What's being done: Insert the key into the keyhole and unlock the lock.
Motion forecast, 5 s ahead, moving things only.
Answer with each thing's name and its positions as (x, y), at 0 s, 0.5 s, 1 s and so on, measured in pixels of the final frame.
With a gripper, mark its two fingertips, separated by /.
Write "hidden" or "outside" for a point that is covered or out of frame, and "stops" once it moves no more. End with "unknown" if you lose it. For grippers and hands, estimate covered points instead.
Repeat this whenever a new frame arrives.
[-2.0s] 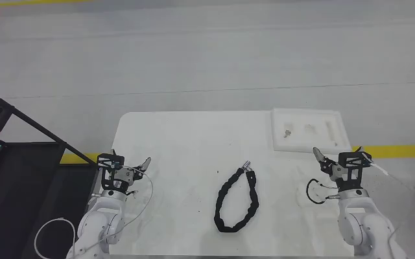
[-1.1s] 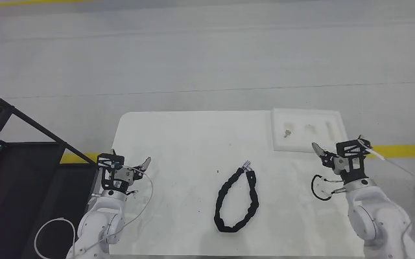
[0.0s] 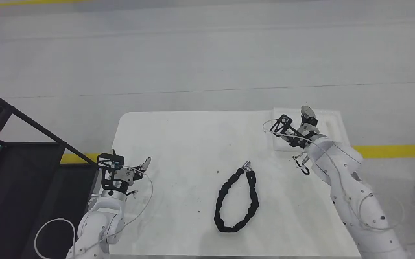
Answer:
robot's right gripper: (279, 139)/(304, 109) (278, 139)/(303, 109) (286, 139)/(305, 105) (290, 140)/(303, 106) (286, 135)/(294, 113) (284, 136)/(290, 118) (284, 138)/(289, 123) (284, 138)/(288, 125) (284, 139)/(288, 127) (286, 136)/(286, 136) (287, 136)/(287, 135)

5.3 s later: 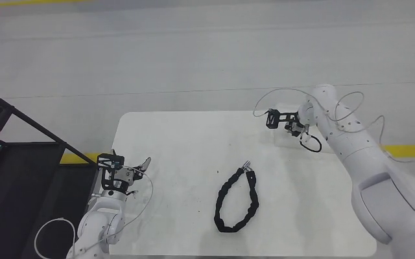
small silver key: (288, 131) (286, 128) (284, 129) (286, 138) (290, 135) (294, 131) (292, 140) (282, 153) (287, 163) (295, 168) (296, 169)
white foam tray: (310, 127) (308, 123) (306, 123) (305, 133) stops
robot's left gripper: (114, 150)/(153, 158) (114, 150)/(153, 158) (114, 150)/(153, 158) (114, 150)/(153, 158) (114, 150)/(153, 158) (114, 150)/(153, 158) (114, 150)/(153, 158) (114, 150)/(153, 158) (114, 150)/(153, 158) (114, 150)/(153, 158) (130, 140)/(168, 155)
robot's right gripper: (289, 133)/(289, 133) (283, 124)/(283, 124) (284, 133)/(284, 133) (284, 142)/(284, 142) (284, 139)/(284, 139) (292, 130)/(292, 130) (296, 141)/(296, 141) (280, 157)/(280, 156) (287, 166)/(287, 165) (297, 172)/(297, 171) (297, 172)/(297, 171)

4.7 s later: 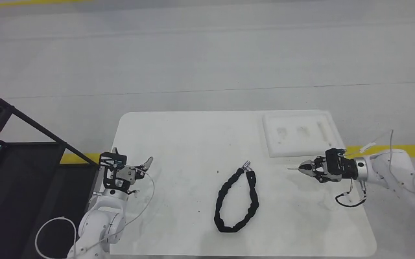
robot's left gripper: (116, 149)/(155, 158) (143, 139)/(180, 158) (180, 141)/(213, 167) (185, 138)/(217, 164) (194, 145)/(221, 175) (223, 156)/(245, 190) (225, 153)/(252, 180) (223, 162)/(251, 185) (230, 155)/(256, 178) (238, 165)/(246, 172) (236, 168)/(243, 174)

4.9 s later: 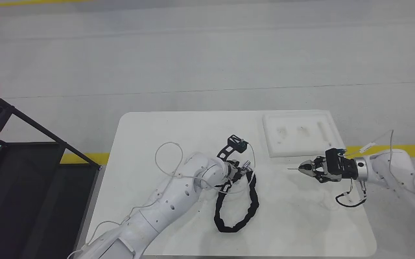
black-sleeved chain lock: (237, 198) (237, 198) (237, 198) (237, 198) (237, 197) (238, 197) (240, 194) (244, 179) (246, 171) (243, 168) (237, 166)
robot's left gripper: (236, 167)/(244, 173) (235, 169)/(242, 175) (236, 168)/(242, 173) (238, 170)/(239, 171) (241, 170)/(241, 170) (246, 169)/(246, 170) (245, 167)/(245, 167) (247, 159)/(247, 159) (248, 152)/(248, 152) (247, 150)/(247, 150) (239, 146)/(239, 146)

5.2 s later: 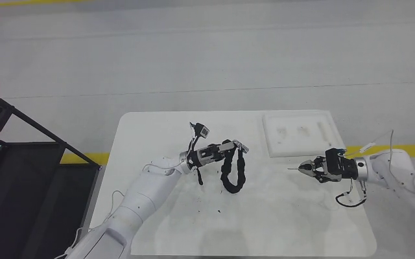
small silver key: (296, 169) (296, 169) (280, 173) (268, 175) (268, 175) (268, 175) (266, 175) (259, 172) (251, 170) (248, 158) (246, 155)
black-sleeved chain lock: (234, 165) (237, 174) (237, 172) (235, 171) (229, 170) (226, 169) (217, 168) (218, 167) stops
robot's left gripper: (236, 145)/(235, 145) (239, 152)/(239, 152) (239, 152)/(239, 152) (237, 148)/(236, 148) (228, 151)/(228, 151) (225, 147)/(225, 147) (215, 143)/(215, 143) stops
robot's right gripper: (297, 172)/(297, 171) (297, 172)/(297, 171) (278, 177)/(278, 177) (269, 178)/(268, 178) (269, 178)/(268, 178) (269, 178)/(268, 178) (266, 178)/(266, 178) (254, 173)/(254, 173) (252, 173)/(252, 172) (249, 159)/(249, 159) (246, 159)/(246, 158)

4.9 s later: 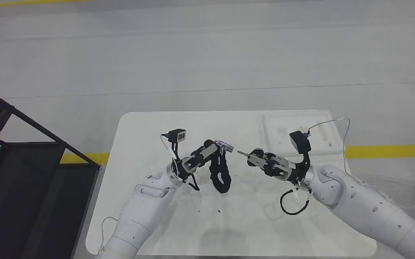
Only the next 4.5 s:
small silver key: (246, 155) (246, 155) (244, 154) (245, 155) (244, 154) (242, 154) (241, 153) (241, 153) (239, 153) (237, 152)
robot's right gripper: (247, 158)/(247, 158) (247, 158)/(247, 158) (244, 157)/(244, 157) (245, 158)/(245, 158) (244, 157)/(243, 157) (242, 157)/(242, 157) (242, 157)/(242, 157) (241, 157)/(241, 156) (240, 157)/(240, 157) (237, 156)/(237, 156)

